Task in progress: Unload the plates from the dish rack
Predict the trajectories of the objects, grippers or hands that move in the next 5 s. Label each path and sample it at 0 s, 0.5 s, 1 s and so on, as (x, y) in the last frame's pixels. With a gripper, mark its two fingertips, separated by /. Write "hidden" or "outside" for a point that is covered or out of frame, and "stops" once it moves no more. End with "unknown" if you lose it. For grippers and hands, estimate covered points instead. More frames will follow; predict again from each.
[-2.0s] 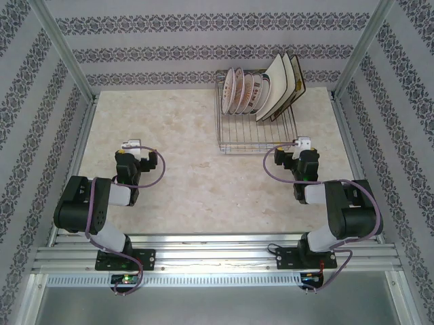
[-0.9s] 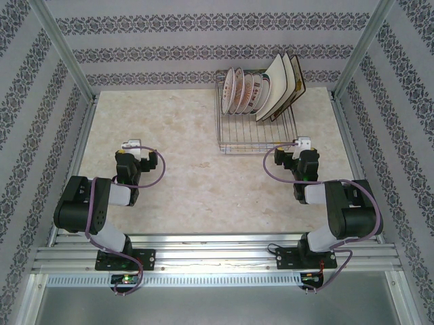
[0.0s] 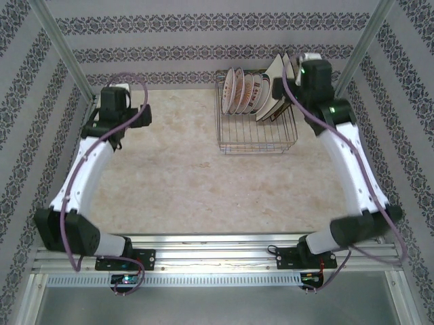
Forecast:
round white plate with orange sunburst: (229, 91) (229, 91) (229, 91) (229, 91) (229, 91) (229, 90) (227, 83) (220, 88) (208, 104) (200, 101) (199, 106)
robot's left gripper: (117, 114)/(144, 112) (127, 112)/(152, 110) (128, 118)/(152, 116) (128, 124)/(152, 122) (126, 127)/(150, 125) (124, 129)/(148, 127) (123, 129)/(148, 126) (123, 127)/(148, 124) (124, 134)/(149, 131) (136, 132)/(158, 129) (161, 125)/(174, 121)
robot's right gripper: (281, 84)/(310, 86) (224, 83)/(248, 81) (219, 89)/(238, 90) (220, 90)/(233, 90) (234, 88)/(235, 89) (233, 89)/(234, 89) (241, 76)/(242, 76) (241, 82)/(242, 82) (225, 106)/(225, 107) (218, 103)/(219, 103) (222, 110)/(222, 111)

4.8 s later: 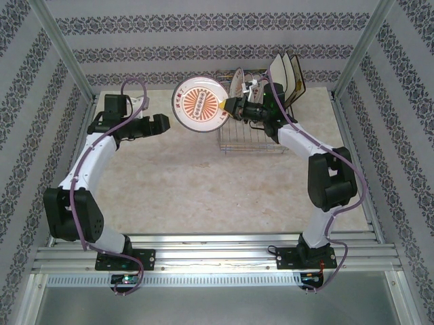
round white plate with orange sunburst: (201, 104) (196, 109) (191, 115) (186, 118) (169, 119) (147, 120) (135, 124) (135, 128) (132, 127) (129, 123) (125, 119)
robot's left gripper: (153, 127)/(169, 124) (168, 119)/(177, 114) (174, 117)/(174, 117) (172, 124)/(172, 123) (151, 122)/(151, 121) (129, 128)/(129, 127) (122, 134)/(122, 133) (122, 136)/(122, 135) (120, 137)/(120, 136) (115, 133)/(116, 132) (114, 128)/(114, 127)
robot's right gripper: (220, 106)/(221, 106) (218, 112)/(218, 113) (209, 115)/(209, 116) (205, 109)/(220, 115) (263, 112)/(288, 113) (287, 125)/(313, 125) (289, 134)/(315, 133) (289, 136)/(315, 135) stops

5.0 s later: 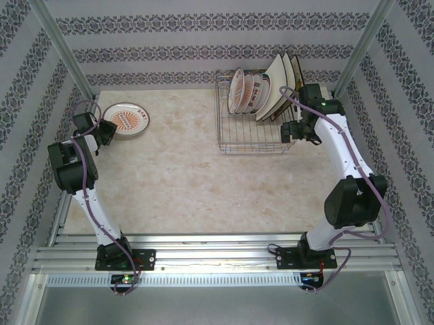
robot's left gripper: (114, 128)/(114, 127) (112, 136)/(117, 127) (109, 140)/(117, 128) (95, 137)/(115, 125) (122, 139)/(148, 136) (123, 148)/(149, 145) (128, 147)/(153, 145) stops
robot's right gripper: (288, 138)/(315, 137) (289, 140)/(316, 139) (289, 139)/(315, 138) (288, 137)/(314, 135) (259, 130)/(285, 126) (247, 119)/(273, 115) (230, 96)/(254, 93) (230, 88)/(251, 86) (230, 89)/(246, 88) (235, 87)/(244, 87) (238, 87)/(242, 87)

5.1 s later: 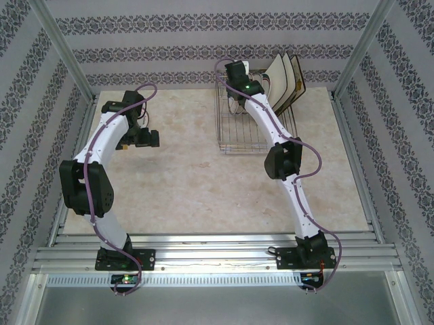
round white plate with orange sunburst: (237, 91) (237, 91) (236, 89) (239, 80) (231, 77) (228, 92) (223, 106) (218, 111) (217, 112) (212, 114) (198, 115)
robot's left gripper: (128, 148)/(153, 146) (128, 147)/(153, 146) (129, 147)/(153, 146) (129, 147)/(154, 146) (132, 145)/(156, 147) (133, 143)/(157, 145) (135, 145)/(160, 146) (142, 142)/(166, 143) (158, 134)/(176, 130) (168, 127)/(178, 119) (171, 124)/(178, 116)
robot's right gripper: (239, 86)/(242, 86) (241, 86)/(242, 86) (241, 85)/(242, 85) (246, 75)/(247, 75) (242, 65)/(243, 65) (244, 88)/(245, 88) (237, 115)/(237, 116) (236, 112)/(236, 113) (235, 113)/(235, 113) (232, 115)/(233, 116) (216, 113)/(217, 113)

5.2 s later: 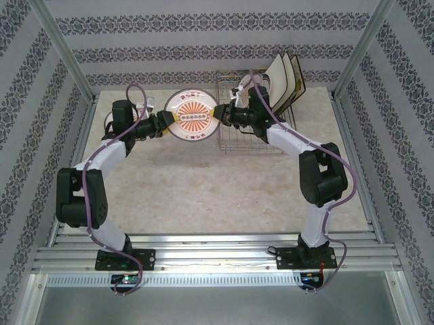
round white plate with orange sunburst: (192, 114) (191, 115) (190, 115) (183, 116) (169, 113) (155, 117) (143, 122) (139, 124) (137, 125) (129, 123) (126, 125)
robot's left gripper: (174, 123)/(178, 118) (177, 123)/(177, 122) (176, 122)/(177, 122) (170, 123)/(171, 122) (157, 122)/(157, 122) (144, 128)/(144, 127) (133, 132)/(133, 131) (130, 135)/(130, 134) (128, 137)/(128, 136) (120, 131)/(120, 130) (117, 135)/(118, 134)
robot's right gripper: (211, 113)/(211, 114) (208, 113)/(208, 114) (204, 110)/(216, 118) (212, 111)/(229, 116) (269, 116)/(295, 115) (291, 128)/(318, 127) stops

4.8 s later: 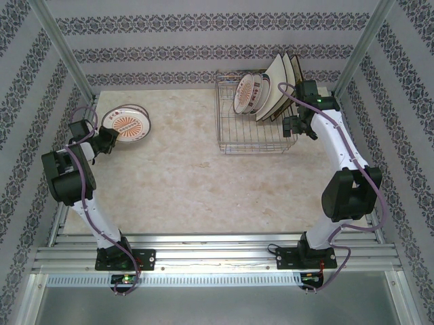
robot's left gripper: (118, 135)/(118, 133) (116, 135)/(117, 134) (115, 136)/(116, 134) (113, 139)/(115, 136) (110, 138)/(112, 135) (114, 136)/(118, 131) (112, 140)/(119, 134) (111, 137)/(132, 129) (137, 128)/(161, 128) (142, 133)/(165, 133) (142, 131)/(166, 131)
robot's right gripper: (291, 132)/(318, 130) (291, 131)/(317, 130) (290, 131)/(316, 129) (290, 131)/(316, 129) (287, 131)/(313, 129) (286, 131)/(312, 128) (286, 130)/(311, 128) (284, 128)/(310, 126) (260, 97)/(286, 96) (241, 90)/(259, 90) (240, 85)/(254, 86)

